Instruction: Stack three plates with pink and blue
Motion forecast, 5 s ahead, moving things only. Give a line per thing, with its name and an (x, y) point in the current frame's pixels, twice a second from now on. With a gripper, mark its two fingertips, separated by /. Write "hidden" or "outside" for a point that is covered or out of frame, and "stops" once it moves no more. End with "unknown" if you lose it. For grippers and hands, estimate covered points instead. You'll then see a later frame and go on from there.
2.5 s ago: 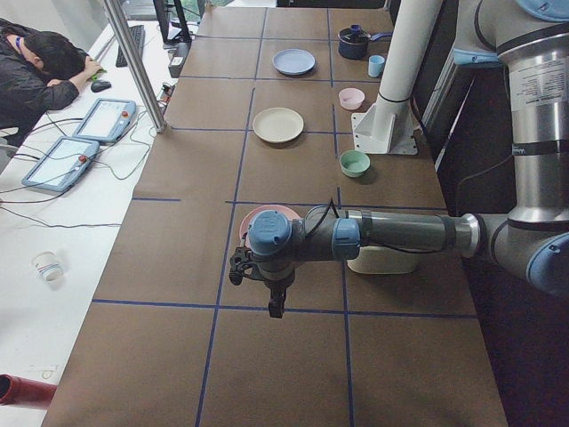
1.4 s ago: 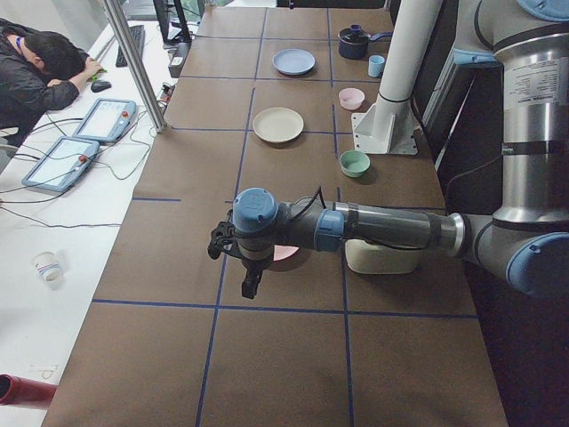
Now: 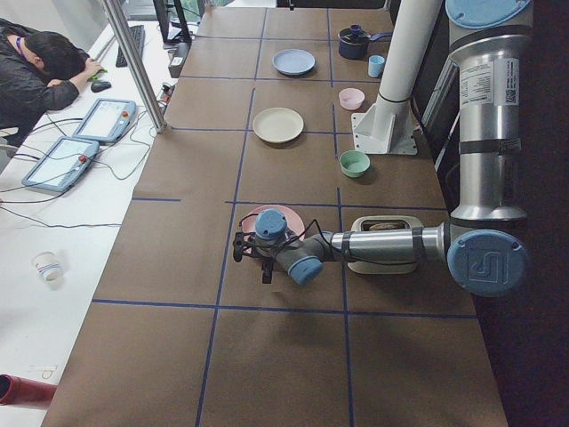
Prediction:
pink plate: (271, 231) (271, 231) (271, 231) (270, 201) (268, 162) (268, 132) (272, 129) (275, 125) stops
robot's left gripper: (267, 278)/(269, 253) (271, 274)/(272, 252) (271, 262)/(271, 259) (273, 234)/(273, 233) (262, 183)/(262, 182) (276, 145)/(275, 144) (282, 138)/(282, 137) (281, 151)/(279, 138) (262, 200)/(266, 179) (251, 262)/(261, 237) (270, 303)/(278, 272)

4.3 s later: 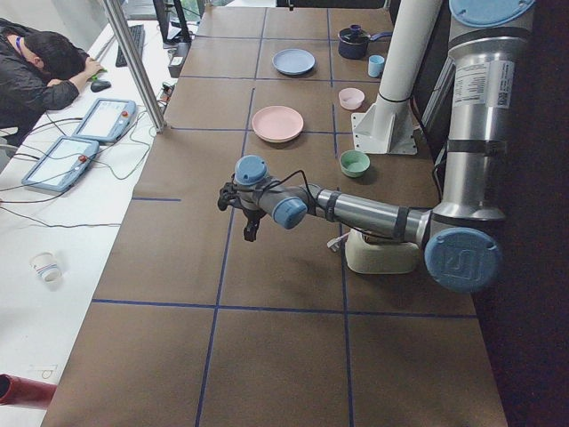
blue plate: (293, 61) (293, 61) (293, 61) (293, 61) (293, 61) (293, 61) (288, 63) (283, 75) (280, 104) (278, 116) (277, 122)
robot's left gripper: (254, 240)/(262, 217) (260, 291)/(269, 262) (273, 306)/(281, 275) (273, 304)/(281, 273) (273, 304)/(281, 273) (273, 304)/(281, 273) (273, 303)/(281, 272) stops
robot's right gripper: (292, 15)/(289, 9) (291, 15)/(289, 9) (288, 30)/(288, 24) (289, 52)/(290, 46) (292, 58)/(293, 53) (294, 57)/(294, 56) (294, 55)/(294, 55) (284, 63)/(284, 63) (288, 94)/(288, 94) (286, 105)/(287, 105) (282, 105)/(284, 102)

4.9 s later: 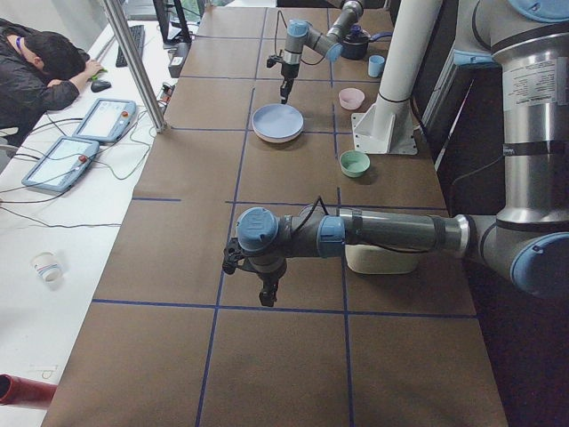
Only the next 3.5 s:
robot's left gripper: (273, 299)/(281, 268) (273, 300)/(281, 269) (272, 304)/(280, 273) (275, 310)/(282, 279) stops
robot's right gripper: (284, 106)/(285, 105) (274, 94)/(278, 87) (267, 54)/(268, 47) (280, 17)/(277, 10) (294, 11)/(291, 4) stops

